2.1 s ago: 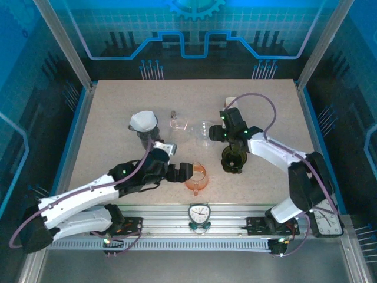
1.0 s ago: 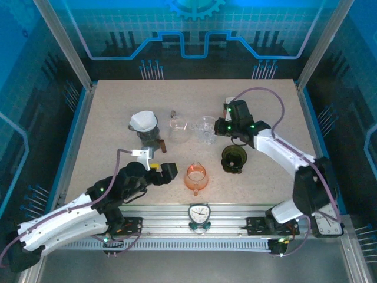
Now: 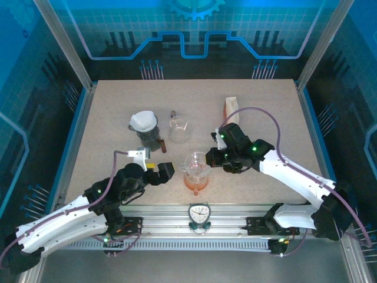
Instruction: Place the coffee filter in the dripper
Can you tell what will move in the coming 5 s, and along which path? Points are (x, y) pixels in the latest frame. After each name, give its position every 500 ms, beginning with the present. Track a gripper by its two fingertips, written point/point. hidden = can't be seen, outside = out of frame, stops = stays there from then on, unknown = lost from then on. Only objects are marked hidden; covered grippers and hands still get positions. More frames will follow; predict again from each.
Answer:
white paper coffee filter: (232, 115) (232, 115) (232, 115) (232, 115) (232, 115) (232, 115) (232, 115) (231, 116) (231, 117) (231, 119) (220, 137)
robot's right gripper: (207, 160)/(207, 160) (204, 160)/(208, 160) (206, 156)/(217, 155) (229, 118)/(237, 118) (223, 109)/(228, 109) (225, 112)/(229, 112) (225, 112)/(228, 112) (228, 111)/(228, 111) (232, 111)/(232, 111) (231, 119)/(231, 119) (220, 150)/(221, 150)

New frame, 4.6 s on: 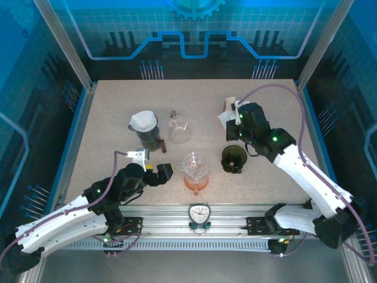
white paper coffee filter: (231, 120) (217, 141) (204, 162) (202, 163) (199, 164) (197, 164) stops
robot's left gripper: (153, 166)/(171, 165) (151, 166)/(169, 165) (150, 162)/(169, 162) (151, 162)/(170, 163) (151, 163)/(170, 164) (152, 163)/(171, 164) (156, 162)/(175, 162) (174, 158)/(190, 159) (178, 164)/(186, 166) (178, 164)/(185, 165) (176, 162)/(185, 163)
robot's right gripper: (230, 124)/(230, 124) (217, 155)/(217, 155) (208, 159)/(208, 159) (200, 162)/(200, 161) (195, 165)/(195, 164) (191, 170)/(195, 166) (194, 166)/(204, 157) (207, 164)/(219, 156) (208, 162)/(220, 154) (205, 157)/(207, 156) (206, 157)/(206, 156)

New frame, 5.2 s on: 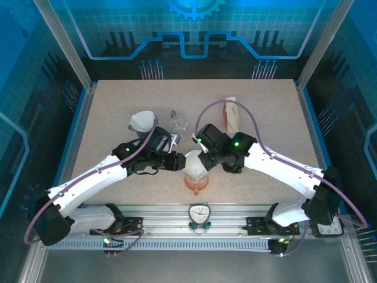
robot's left gripper: (178, 162)/(184, 163) (177, 162)/(184, 163) (178, 163)/(185, 164) (177, 163)/(185, 164) (177, 161)/(185, 161) (181, 162)/(183, 162) (180, 163)/(183, 163) (180, 162)/(184, 162) (179, 162)/(185, 162) (175, 161)/(186, 161) (161, 158)/(179, 157)
robot's right gripper: (206, 157)/(206, 156) (196, 162)/(209, 152) (195, 166)/(207, 156) (194, 166)/(207, 157) (194, 166)/(206, 156) (193, 165)/(206, 156) (196, 163)/(209, 154) (197, 164)/(210, 155) (202, 155)/(217, 146) (208, 152)/(224, 145) (216, 153)/(232, 147)

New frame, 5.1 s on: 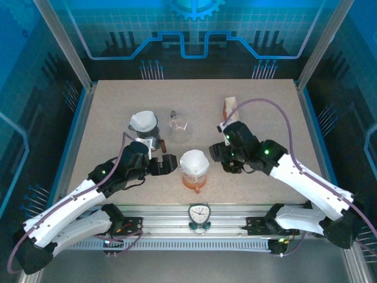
clear glass carafe: (179, 128) (179, 128) (179, 128) (187, 131) (197, 135) (209, 139) (217, 142) stops
robot's left gripper: (158, 162)/(176, 160) (151, 169)/(167, 166) (149, 175)/(165, 170) (149, 174)/(165, 170) (149, 175)/(166, 170) (154, 179)/(170, 174) (157, 182)/(173, 177) (164, 188)/(176, 184) (169, 188)/(178, 185) (175, 187)/(181, 184) (180, 184)/(183, 182)
robot's right gripper: (214, 149)/(229, 143) (185, 121)/(198, 117) (179, 118)/(187, 115) (187, 121)/(189, 120) (214, 133)/(215, 132) (220, 134)/(229, 131) (218, 148)/(231, 143) (216, 185)/(224, 181) (207, 190)/(215, 185) (203, 189)/(209, 185) (201, 185)/(207, 182)

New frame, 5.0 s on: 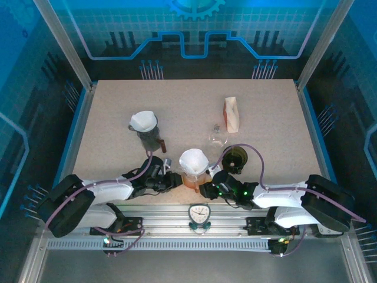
clear glass dripper: (194, 163) (194, 158) (193, 149) (188, 140) (183, 129) (181, 123) stops
orange glass carafe: (194, 176) (194, 172) (194, 163) (188, 154) (184, 144) (183, 138) stops
white paper coffee filter: (194, 161) (194, 156) (193, 146) (188, 137) (183, 126) (181, 120) stops
clear glass carafe: (217, 142) (217, 142) (217, 142) (217, 142) (217, 142) (217, 142) (217, 142) (217, 142) (217, 142) (215, 148) (208, 163)
robot's left gripper: (179, 184)/(183, 183) (182, 179)/(185, 178) (183, 172)/(186, 170) (175, 174)/(179, 171) (160, 181)/(169, 175) (157, 184)/(169, 176) (158, 182)/(172, 173) stops
robot's right gripper: (201, 185)/(207, 182) (198, 181)/(205, 178) (196, 173)/(204, 171) (191, 164)/(198, 162) (186, 153)/(193, 152) (184, 149)/(193, 148) (188, 154)/(198, 152) (217, 130)/(229, 129) (221, 133)/(229, 133) (220, 136)/(223, 136) (212, 153)/(214, 152)

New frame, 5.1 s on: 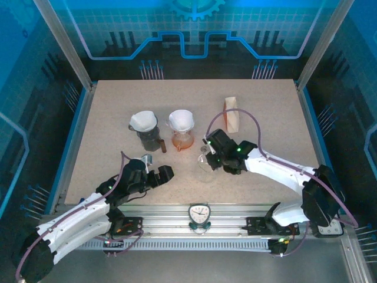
clear glass carafe: (207, 166) (201, 176) stops
dark green dripper: (234, 159) (234, 159) (234, 159) (234, 159) (232, 156) (223, 151) (204, 166) stops
robot's right gripper: (211, 158)/(213, 157) (203, 169)/(210, 165) (222, 157)/(235, 154) (243, 156)/(254, 158) (242, 155)/(243, 155) (228, 144)/(229, 144) (212, 158)/(213, 158) (210, 161)/(211, 161) (206, 161)/(218, 158) (217, 125)/(229, 123) (222, 110)/(232, 110)

